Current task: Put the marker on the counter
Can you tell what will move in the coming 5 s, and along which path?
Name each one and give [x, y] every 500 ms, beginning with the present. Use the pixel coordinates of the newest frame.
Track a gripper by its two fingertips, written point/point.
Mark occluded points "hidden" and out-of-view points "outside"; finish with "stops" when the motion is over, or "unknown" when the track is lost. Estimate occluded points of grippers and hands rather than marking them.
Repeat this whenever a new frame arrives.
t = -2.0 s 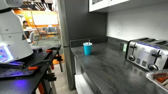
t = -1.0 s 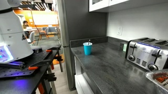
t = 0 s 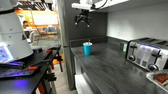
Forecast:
gripper: [87, 29]/[78, 27] [88, 29]/[79, 28] [90, 32]/[82, 33] [88, 38]/[81, 38] [88, 42]/[83, 42] [90, 44]/[85, 43] [90, 43]/[86, 43] [91, 44]/[87, 43] [92, 46]/[88, 45] [92, 46]/[88, 46] [90, 45]/[89, 45]

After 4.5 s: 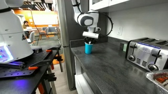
white marker with black tip: [89, 47] [89, 44] [90, 41] [93, 38] [102, 36] [105, 49] [107, 62] [109, 73] stops
gripper: [91, 46]/[89, 46] [90, 45]/[89, 45] [91, 41]/[89, 41] [93, 34]/[92, 34] [104, 33]/[101, 34] [109, 47]/[106, 48] [113, 61]/[111, 61] [111, 72]/[108, 71] [111, 72]/[108, 71] [116, 62]/[107, 63] [109, 51]/[100, 52]

